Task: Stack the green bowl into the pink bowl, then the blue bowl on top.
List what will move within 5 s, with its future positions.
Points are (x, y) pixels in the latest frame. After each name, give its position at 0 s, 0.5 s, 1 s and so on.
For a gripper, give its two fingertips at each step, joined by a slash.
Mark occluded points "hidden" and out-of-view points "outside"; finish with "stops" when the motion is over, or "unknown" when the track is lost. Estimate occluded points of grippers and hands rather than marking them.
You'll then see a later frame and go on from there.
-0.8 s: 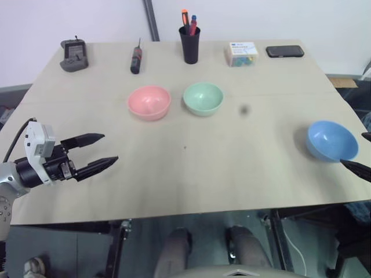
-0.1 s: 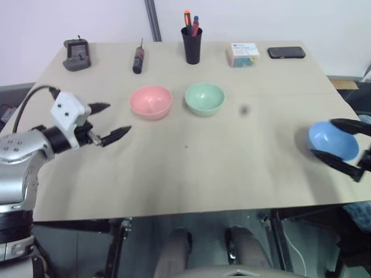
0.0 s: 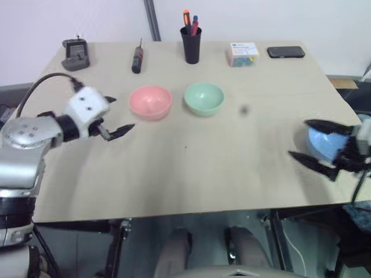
pink bowl: (150, 103) (154, 102) (157, 101) (176, 136) (183, 141) (182, 144) stops
green bowl: (203, 98) (203, 98) (203, 98) (203, 98) (203, 98) (203, 98) (199, 98) (197, 81) (175, 141) (186, 138) (184, 141)
left gripper: (117, 99)/(135, 125) (136, 107)/(147, 123) (155, 114)/(159, 122) (173, 153)/(174, 158) (186, 139)/(184, 169) (154, 123)/(168, 149) (138, 130)/(155, 153) (143, 134)/(159, 162) (144, 134)/(156, 164) (169, 126)/(173, 164) (181, 127)/(180, 166)
right gripper: (304, 122)/(288, 152) (287, 119)/(271, 150) (269, 117)/(254, 148) (264, 116)/(248, 147) (263, 116)/(249, 147) (217, 99)/(214, 127) (206, 106)/(207, 119) (200, 104)/(200, 108) (185, 123)/(187, 142) (289, 118)/(277, 129) (301, 132)/(296, 137)

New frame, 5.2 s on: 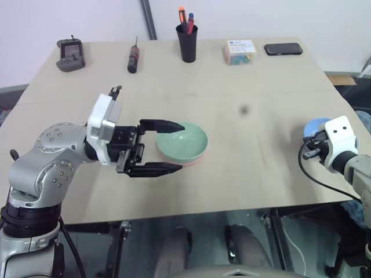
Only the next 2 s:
blue bowl: (332, 141) (331, 139) (330, 136) (277, 128) (180, 140)
left gripper: (185, 128)/(183, 167) (183, 125)/(185, 161) (181, 121)/(187, 155) (163, 125)/(173, 155) (128, 139)/(142, 165)
right gripper: (306, 138)/(303, 140) (305, 138)/(302, 140) (304, 137)/(301, 140) (260, 133)/(257, 142) (175, 141)/(173, 163)

